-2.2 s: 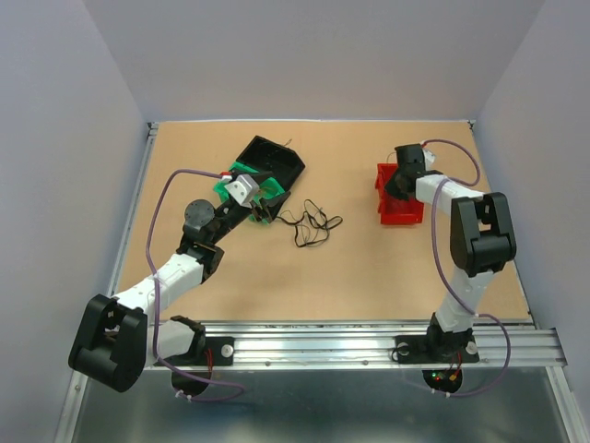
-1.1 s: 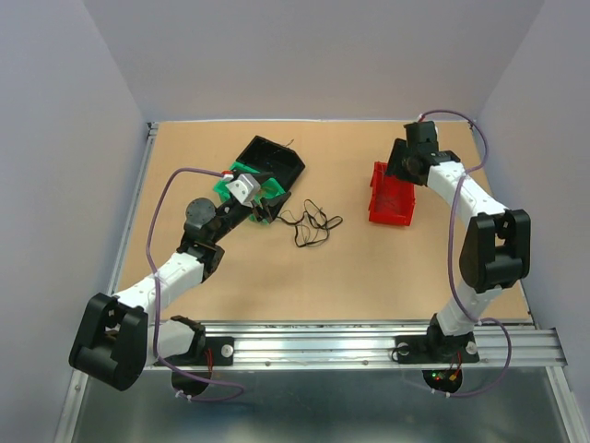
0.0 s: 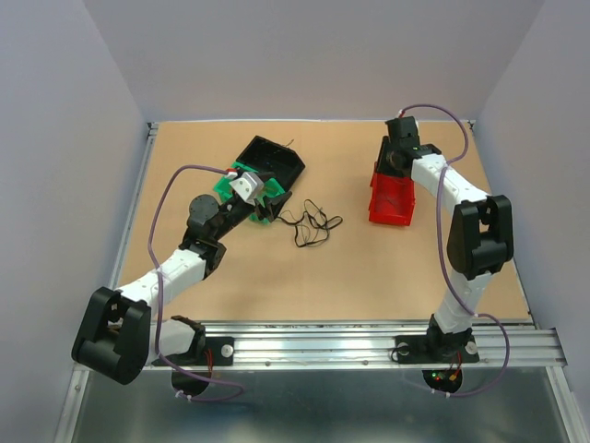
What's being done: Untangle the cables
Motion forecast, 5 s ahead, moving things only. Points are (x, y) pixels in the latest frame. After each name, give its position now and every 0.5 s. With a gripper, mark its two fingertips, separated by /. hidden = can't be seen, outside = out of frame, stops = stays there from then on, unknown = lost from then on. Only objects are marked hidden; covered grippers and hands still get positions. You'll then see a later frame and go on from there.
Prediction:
thin dark wire: (311, 225) (311, 225) (311, 225) (311, 225) (311, 225) (311, 225) (311, 225) (311, 225) (309, 219) (305, 209) (306, 208)
robot's left gripper: (274, 173)/(291, 192) (274, 173)/(292, 191) (274, 173)/(292, 191) (274, 173)/(292, 191) (275, 173)/(292, 192) (275, 173)/(293, 192) (289, 174)/(306, 192) (310, 203)/(319, 215) (316, 211)/(316, 211) (312, 186)/(312, 186) (309, 188)/(309, 188)
robot's right gripper: (381, 169)/(390, 171) (381, 157)/(393, 160) (374, 166)/(382, 167) (384, 167)/(384, 167) (388, 187)/(388, 187) (386, 176)/(399, 179) (361, 185)/(385, 191) (354, 178)/(379, 184) (361, 175)/(386, 181) (353, 178)/(375, 181) (326, 194)/(344, 189)

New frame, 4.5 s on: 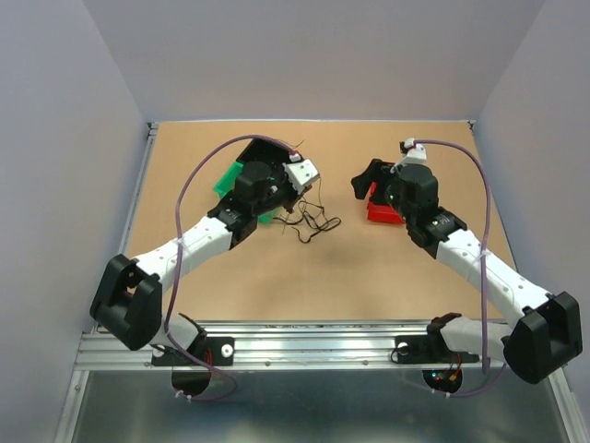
thin dark wire: (305, 209) (306, 208) (306, 207) (305, 205) (303, 201) (325, 183) (363, 177) (395, 178) (386, 189) (380, 192) (378, 195)
robot's left gripper: (312, 186)/(312, 186) (309, 188)/(309, 188) (309, 191)/(309, 191) (309, 192)/(309, 192) (291, 175)/(298, 183) (274, 158)/(293, 182) (277, 163)/(295, 187) (280, 165)/(298, 190) (281, 166)/(299, 191) (287, 169)/(305, 195) (286, 168)/(305, 195)
robot's right gripper: (353, 178)/(375, 181) (326, 194)/(344, 189) (297, 218)/(314, 201) (293, 219)/(307, 209) (302, 209)/(302, 209) (335, 188)/(335, 188) (371, 178)/(371, 178) (404, 174)/(404, 174) (389, 181)/(389, 181) (379, 192)/(379, 192) (382, 176)/(389, 178)

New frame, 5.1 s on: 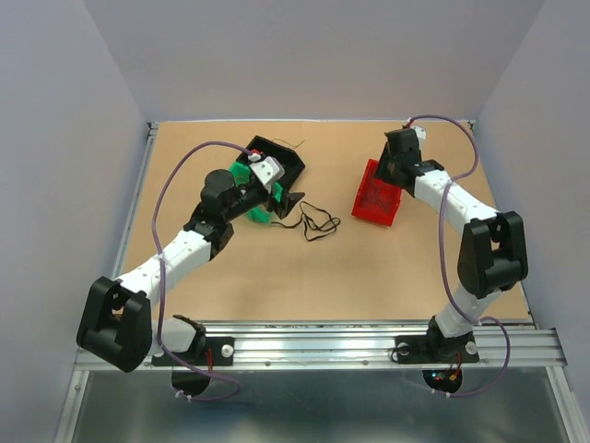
thick black cable: (311, 221) (311, 221) (311, 221) (311, 221) (312, 221) (309, 208) (289, 143) (283, 136) (279, 143) (275, 153) (271, 158)
robot's left gripper: (284, 167)/(304, 193) (281, 169)/(302, 192) (306, 180)/(324, 203) (303, 205)/(317, 229) (310, 220)/(313, 227) (310, 222)/(310, 222) (288, 144)/(288, 144) (275, 124)/(275, 124) (271, 150)/(271, 150) (268, 144)/(268, 144) (269, 167)/(269, 167)

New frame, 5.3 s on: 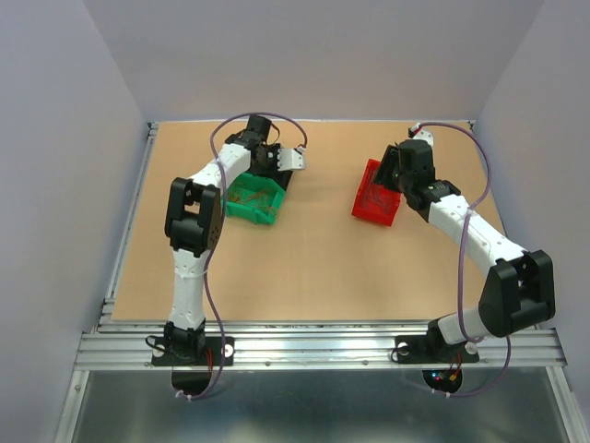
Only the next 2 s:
robot's left gripper: (267, 166)/(267, 168) (265, 146)/(267, 166) (246, 132)/(259, 162) (205, 174)/(238, 189) (197, 187)/(230, 199)
robot's right gripper: (376, 172)/(390, 177) (374, 173)/(389, 177) (375, 172)/(402, 180) (389, 178)/(417, 186) (393, 175)/(420, 184)

